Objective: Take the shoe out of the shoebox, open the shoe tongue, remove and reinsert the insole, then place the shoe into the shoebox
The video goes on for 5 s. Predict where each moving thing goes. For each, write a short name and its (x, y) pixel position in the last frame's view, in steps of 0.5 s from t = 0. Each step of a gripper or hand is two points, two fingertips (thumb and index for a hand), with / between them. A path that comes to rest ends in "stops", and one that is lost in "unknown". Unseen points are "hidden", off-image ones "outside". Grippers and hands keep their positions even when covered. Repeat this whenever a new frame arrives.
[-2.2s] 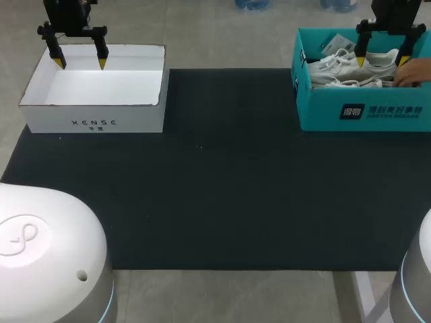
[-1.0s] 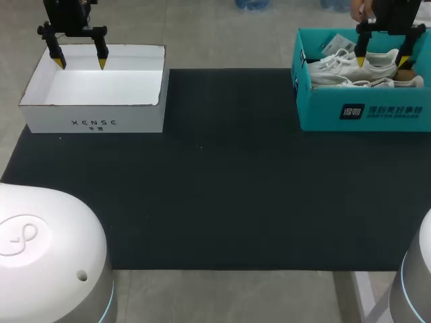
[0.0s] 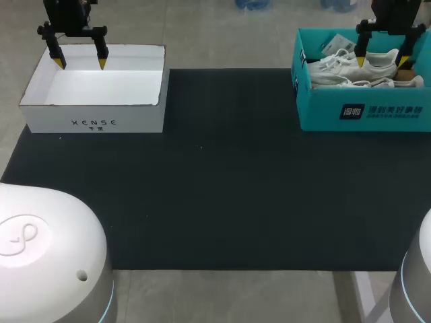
white sneaker: (366, 92) (366, 92) (366, 92) (366, 92) (366, 92) (366, 92) (366, 92) (369, 91) (388, 78) (390, 53) (363, 55)
human hand: outside outside outside (406, 8)/(400, 15) (406, 7)/(398, 12) (413, 8)/(405, 13) (416, 8)/(408, 14) (419, 7)/(410, 12) (422, 9)/(413, 14) (418, 11)/(409, 16) outside
robot's right gripper: (360, 67)/(394, 66) (386, 73)/(421, 73) (407, 76)/outside (408, 82)/outside (402, 91)/outside (401, 91)/outside (411, 90)/(423, 90) (418, 86)/(421, 86) (429, 62)/outside outside outside

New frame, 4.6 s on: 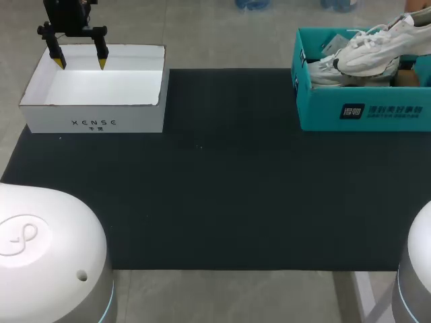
white sneaker: (390, 47) (356, 57) (322, 67) (286, 89) (248, 114) (226, 139) (226, 164) (226, 187) (225, 190) stops
black and blue insole: hidden hidden hidden hidden hidden (229, 142) (229, 168) (228, 190) (227, 193) stops
robot's right gripper: outside outside (379, 27)/(383, 28) (309, 75)/(313, 76) (276, 95)/(280, 96) (272, 111)/(276, 112) (265, 141)/(269, 142) (273, 171)/(277, 172) (273, 180)/(276, 182) (270, 161)/(296, 168) (278, 160)/(312, 156)

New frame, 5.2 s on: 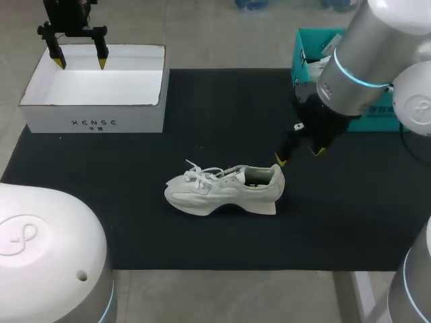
robot's right gripper: (281, 164)/(312, 154) (286, 172)/(305, 149) (306, 176)/(309, 147) (312, 175)/(310, 143) (312, 175)/(310, 143) (317, 169)/(313, 138) (326, 185)/(324, 153) (320, 193)/(317, 165) (303, 203)/(303, 175) (284, 204)/(285, 176) (275, 203)/(274, 175)

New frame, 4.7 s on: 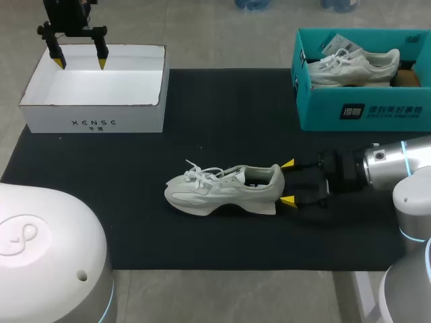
robot's left gripper: (67, 68)/(101, 68) (67, 68)/(101, 68) (67, 68)/(101, 68) (67, 68)/(101, 68) (67, 68)/(101, 68) (82, 77)/(118, 76) (117, 134)/(154, 136) (120, 142)/(159, 144) (150, 153)/(188, 159) (182, 163)/(219, 172) (204, 172)/(240, 181)
robot's right gripper: (282, 201)/(282, 173) (272, 206)/(272, 179) (269, 208)/(269, 180) (267, 208)/(267, 184) stops

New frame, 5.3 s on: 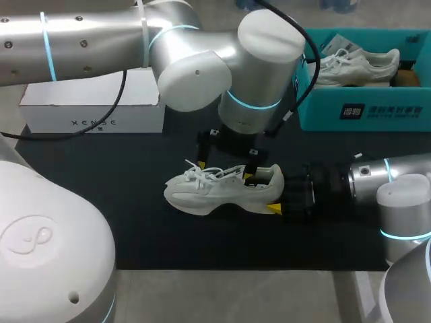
robot's left gripper: (206, 167)/(241, 175) (214, 169)/(248, 176) (221, 170)/(245, 176) (223, 169)/(224, 169) (203, 156)/(203, 156) (184, 160)/(184, 160) (184, 163)/(188, 163) (180, 136)/(209, 141) (176, 118)/(205, 136) (184, 115)/(198, 142) (204, 126)/(202, 157)

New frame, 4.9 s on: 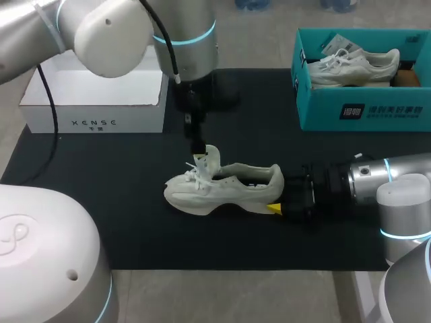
black and blue insole: (227, 194) (227, 194) (227, 194) (227, 194) (227, 194) (227, 194) (227, 194) hidden hidden hidden (232, 182)
robot's left gripper: (201, 124)/(201, 155) (215, 152)/(214, 165) (228, 175)/(228, 175) (245, 170)/(245, 170) (233, 187)/(233, 187) (234, 192)/(234, 194) (240, 189)/(239, 198) (241, 196)/(241, 197) (242, 192)/(242, 192) (243, 177)/(243, 177) (239, 161)/(239, 161)

